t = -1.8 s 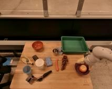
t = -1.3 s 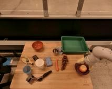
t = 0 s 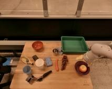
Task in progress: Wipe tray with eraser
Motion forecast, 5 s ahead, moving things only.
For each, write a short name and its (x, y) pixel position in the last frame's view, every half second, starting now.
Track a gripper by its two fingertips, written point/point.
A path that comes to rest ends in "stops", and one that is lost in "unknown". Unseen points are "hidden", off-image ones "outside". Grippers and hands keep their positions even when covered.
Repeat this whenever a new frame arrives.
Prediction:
robot's right gripper: (78, 60)/(89, 65) (67, 55)/(79, 57) (56, 53)/(67, 51) (55, 53)/(66, 51) (53, 51)/(63, 48) (41, 49)/(51, 45) (37, 49)/(47, 45) (35, 51)/(45, 47) (35, 57)/(44, 53) (32, 61)/(41, 56) (32, 61)/(41, 56)

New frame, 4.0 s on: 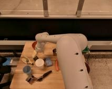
black eraser: (37, 59) (37, 59) (37, 59) (37, 59) (37, 59) (36, 59) (38, 58) (43, 54) (50, 49) (57, 47) (61, 46)
robot's right gripper: (35, 57)/(44, 53) (32, 61)/(41, 56) (32, 61)/(41, 56) (33, 63)/(42, 58) (34, 63)/(43, 59) (37, 62)/(40, 60) (40, 60)/(41, 60) (45, 55)/(45, 55) (51, 50)/(52, 50) (59, 49)/(60, 49) (62, 48)/(63, 48)

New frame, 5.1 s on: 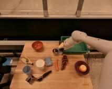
black eraser: (61, 46) (65, 44) (68, 43) (72, 41) (73, 42) (74, 43) (76, 45) (76, 46) (73, 45) (72, 45) (73, 45)
robot's right gripper: (63, 48)/(63, 48) (63, 48)/(63, 48) (67, 42)/(67, 42) (72, 42)/(73, 43) (74, 44)/(74, 44) (74, 44)/(74, 44) (76, 46)/(76, 47) (76, 47)/(77, 47) (73, 47)/(74, 47) (72, 47)/(73, 48) (74, 46)/(75, 46)

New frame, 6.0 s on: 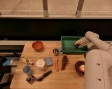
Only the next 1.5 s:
black eraser: (78, 44) (76, 44) (73, 43) (73, 45)
robot's right gripper: (78, 45)/(79, 46) (76, 45)/(77, 45) (72, 45)/(73, 45) (73, 46)/(73, 47)

